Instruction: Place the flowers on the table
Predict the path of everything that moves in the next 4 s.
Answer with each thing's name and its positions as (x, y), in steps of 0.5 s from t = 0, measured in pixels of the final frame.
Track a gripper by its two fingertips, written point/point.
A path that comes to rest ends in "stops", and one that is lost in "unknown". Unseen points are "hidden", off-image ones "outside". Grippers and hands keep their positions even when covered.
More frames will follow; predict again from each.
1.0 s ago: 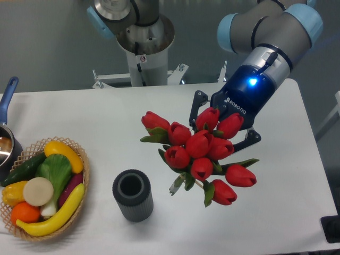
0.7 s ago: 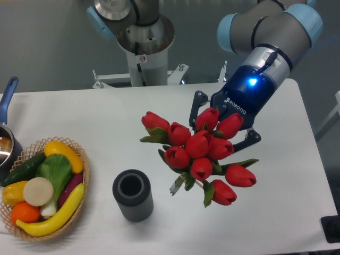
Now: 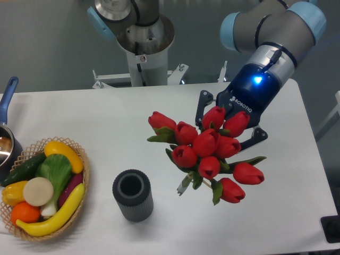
red tulip bouquet: (206, 155) (207, 161) (208, 174) (206, 177) (205, 173) (203, 169) (202, 176) stops
gripper: (209, 163)/(192, 151) (215, 167)/(198, 156) (223, 175)/(208, 167) (222, 176)/(209, 169) (221, 168)/(212, 159) (216, 166)/(210, 156) (207, 170)/(201, 160) (224, 178)/(207, 154) (254, 158)/(235, 131)

